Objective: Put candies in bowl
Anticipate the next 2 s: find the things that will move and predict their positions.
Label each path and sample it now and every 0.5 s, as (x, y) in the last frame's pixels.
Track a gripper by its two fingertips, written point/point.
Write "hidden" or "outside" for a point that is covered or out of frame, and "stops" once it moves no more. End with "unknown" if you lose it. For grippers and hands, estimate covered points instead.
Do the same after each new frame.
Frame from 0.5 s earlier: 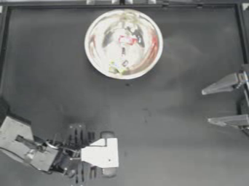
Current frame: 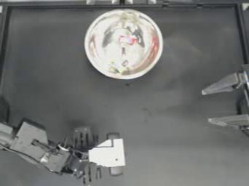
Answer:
robot's left gripper: (100, 144)/(102, 173) (98, 149)/(100, 178) (97, 150)/(99, 178) (97, 154)/(99, 177) (99, 163)/(99, 170)

